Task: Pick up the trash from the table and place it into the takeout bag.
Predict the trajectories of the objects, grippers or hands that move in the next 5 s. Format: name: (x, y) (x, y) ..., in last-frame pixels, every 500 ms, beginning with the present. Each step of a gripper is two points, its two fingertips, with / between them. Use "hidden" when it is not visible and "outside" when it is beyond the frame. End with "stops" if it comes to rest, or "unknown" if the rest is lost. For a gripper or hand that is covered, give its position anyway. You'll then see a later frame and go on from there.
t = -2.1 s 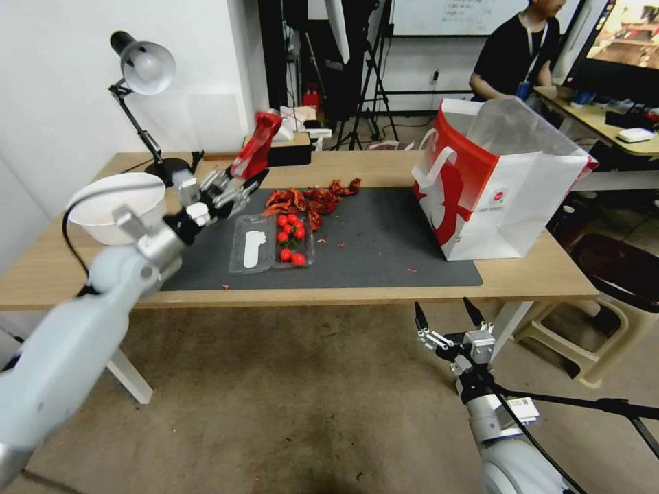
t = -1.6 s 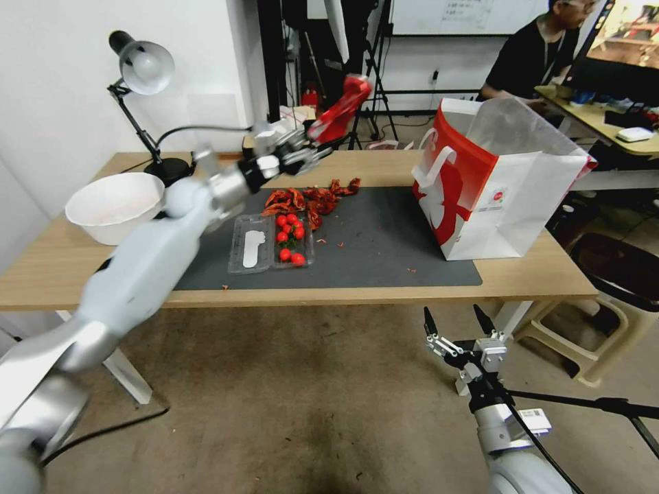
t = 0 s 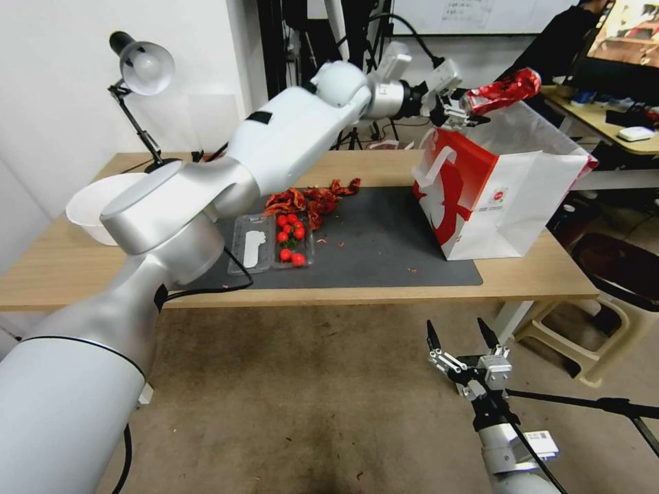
robot's left gripper: (479, 96)/(490, 115) (486, 99)/(493, 123) (478, 85)/(493, 126) (473, 77)/(491, 119) (380, 78)/(420, 96) (291, 123)/(335, 131) (233, 180)/(278, 182) (194, 232)/(242, 230) (174, 274)/(225, 267) (165, 292)/(217, 284) (175, 241)/(222, 240)
robot's right gripper: (476, 319)/(428, 322) (478, 319)/(429, 321) (478, 319)/(429, 322) (477, 320)/(428, 323) (477, 322)/(429, 325) (471, 321)/(423, 324) (466, 320)/(418, 325) (460, 318)/(413, 324) (458, 317)/(411, 323) (458, 311)/(411, 318) (457, 309)/(410, 317)

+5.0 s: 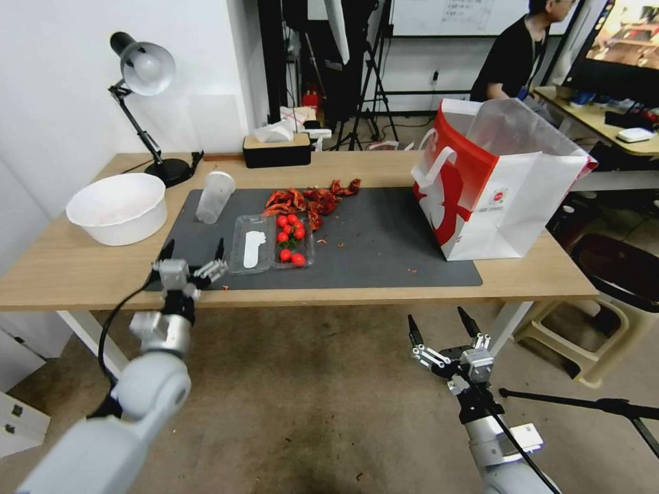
clear plastic cup with lid: (215, 197) (215, 197) (215, 196) (215, 196) (218, 191) (233, 171) (261, 144) (342, 90) (426, 90) (481, 91) (490, 95)
robot's left gripper: (175, 241)/(222, 240) (178, 199)/(220, 201) (195, 200)/(232, 202) (190, 210)/(227, 211) (195, 210)/(227, 209) (200, 211)/(221, 210) (242, 155)/(261, 159) (290, 116)/(306, 126) (384, 103)/(398, 118) (443, 86)/(455, 108) (469, 89)/(474, 116)
robot's right gripper: (457, 309)/(410, 317) (457, 309)/(410, 318) (464, 309)/(416, 317) (464, 310)/(416, 317) (464, 312)/(417, 318) (464, 312)/(416, 318) (462, 312)/(414, 319) (464, 314)/(416, 320) (466, 313)/(418, 319) stops

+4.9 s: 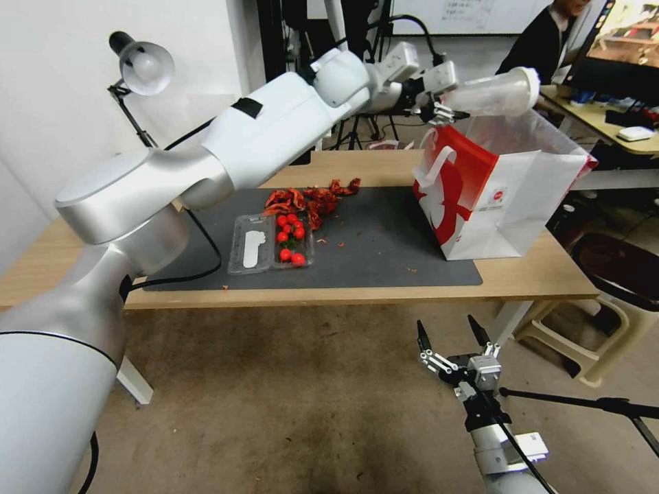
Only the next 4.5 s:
robot's left gripper: (466, 87)/(472, 114) (466, 85)/(476, 129) (427, 81)/(449, 121) (350, 100)/(391, 116) (281, 136)/(323, 144) (214, 203)/(258, 207) (192, 249)/(240, 248) (186, 295)/(236, 292) (188, 313)/(238, 310) (188, 313)/(238, 309)
robot's right gripper: (468, 317)/(419, 323) (471, 317)/(422, 323) (469, 319)/(420, 324) (469, 316)/(420, 322) (466, 317)/(417, 323) (459, 314)/(410, 322) (458, 313)/(409, 322) (461, 304)/(412, 313) (462, 301)/(414, 306) (462, 301)/(414, 306)

